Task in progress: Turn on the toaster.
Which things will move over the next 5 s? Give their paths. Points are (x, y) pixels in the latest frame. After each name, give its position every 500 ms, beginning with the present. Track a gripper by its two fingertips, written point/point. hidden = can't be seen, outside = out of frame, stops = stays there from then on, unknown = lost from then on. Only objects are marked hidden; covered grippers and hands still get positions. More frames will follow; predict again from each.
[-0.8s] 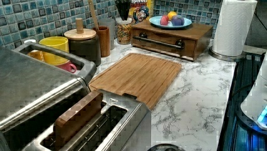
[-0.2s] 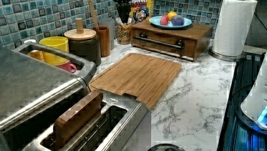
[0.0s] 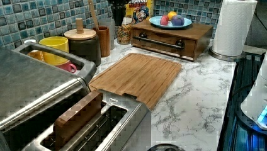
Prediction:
brown wooden toast slice: (79, 121) (79, 121) (79, 121) (79, 121) (79, 121) (79, 121) (79, 121) (79, 121) (79, 125) (79, 130) (78, 134)
black robot gripper: (118, 26)/(120, 25) (117, 34)/(120, 33) (121, 44)/(123, 44) (129, 59)/(131, 57) (137, 73)/(139, 71) (143, 86)/(145, 84) (137, 92)/(139, 90) (131, 98)/(133, 96) (129, 104)/(131, 102) (129, 109)/(131, 107) (128, 114)/(131, 112)

